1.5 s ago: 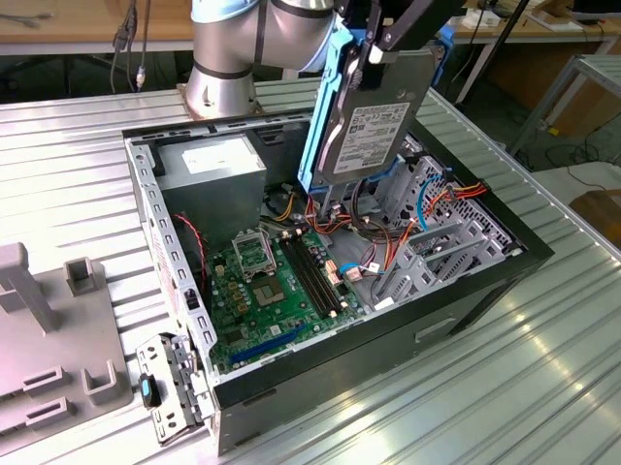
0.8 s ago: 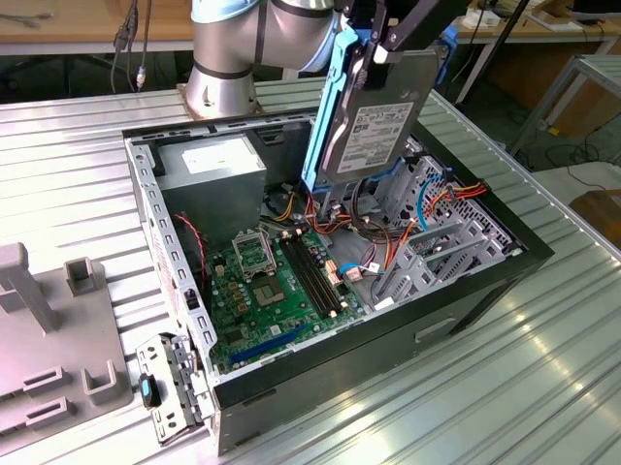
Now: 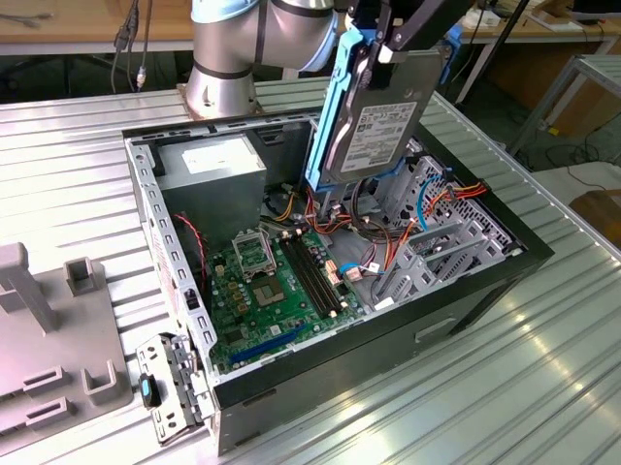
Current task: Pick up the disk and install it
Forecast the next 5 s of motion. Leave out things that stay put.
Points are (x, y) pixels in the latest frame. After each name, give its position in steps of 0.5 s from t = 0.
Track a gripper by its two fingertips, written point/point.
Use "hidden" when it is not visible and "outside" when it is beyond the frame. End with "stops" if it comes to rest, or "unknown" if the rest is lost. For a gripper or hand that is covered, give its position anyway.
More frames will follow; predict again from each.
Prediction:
hard disk in blue caddy: (379, 108) (385, 109) (391, 109) (392, 109) (393, 110) (396, 111) (398, 112) (401, 113) (407, 113) (416, 113) (421, 114)
gripper: (360, 68)/(378, 85) (369, 69)/(387, 86) (373, 70)/(391, 87) (374, 70)/(392, 87) (374, 70)/(392, 87) (374, 70)/(392, 87) (377, 73)/(395, 90) (380, 74)/(399, 91) (391, 73)/(409, 90) (403, 72)/(422, 89) (408, 74)/(426, 91)

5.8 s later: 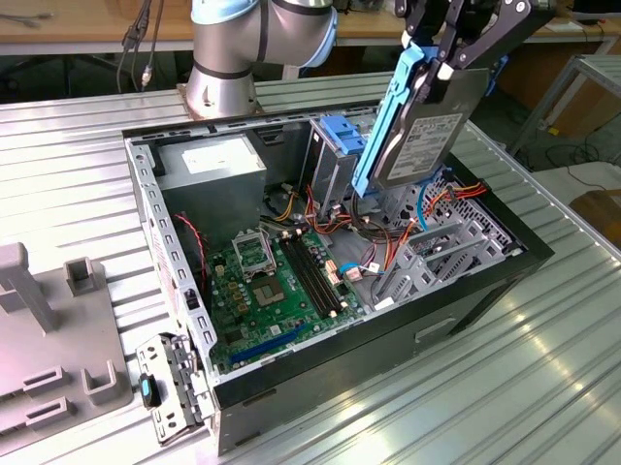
hard disk in blue caddy: (427, 119) (432, 124) (438, 130) (443, 134) (449, 138) (454, 141) (459, 144) (461, 145) (463, 146) stops
gripper: (413, 81)/(432, 98) (420, 86)/(439, 103) (426, 91)/(446, 108) (432, 96)/(452, 113) (440, 101)/(460, 119) (447, 105)/(466, 122) (451, 107)/(471, 124) (456, 108)/(476, 126) (461, 110)/(481, 128) stops

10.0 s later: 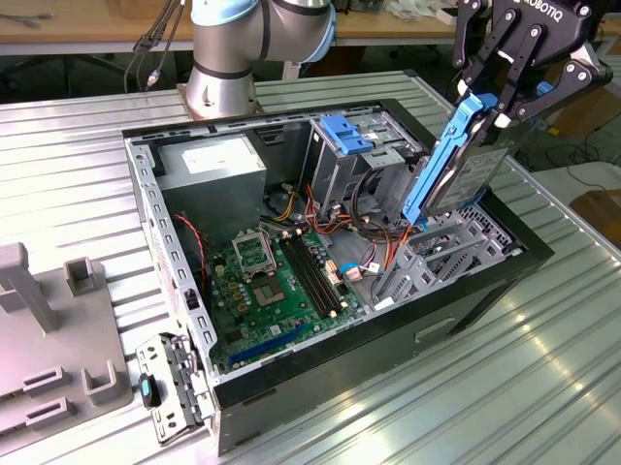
hard disk in blue caddy: (473, 156) (475, 162) (477, 168) (479, 174) (481, 179) (480, 183) (479, 187) (478, 191) stops
gripper: (466, 121)/(486, 138) (466, 121)/(486, 138) (466, 123)/(485, 140) (474, 140)/(493, 158) (477, 145)/(496, 163) (475, 153)/(494, 170) (474, 156)/(492, 173) (473, 157)/(492, 175) stops

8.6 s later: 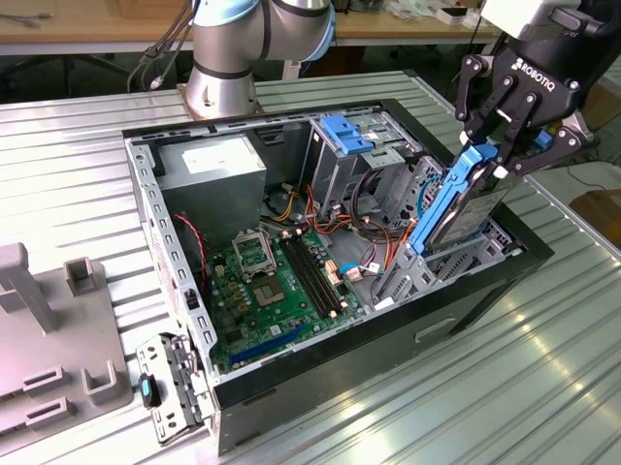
hard disk in blue caddy: (473, 199) (473, 198) (473, 198) (473, 197) (473, 197) (473, 196) (473, 197) (472, 199) (468, 205) (464, 210) (461, 215)
gripper: (467, 165)/(485, 182) (465, 163)/(483, 181) (464, 163)/(482, 181) (463, 165)/(481, 182) (464, 163)/(481, 180) (464, 161)/(482, 178) (463, 162)/(480, 180) (462, 164)/(480, 182) (460, 169)/(477, 186) (455, 175)/(472, 193) (452, 181)/(468, 198)

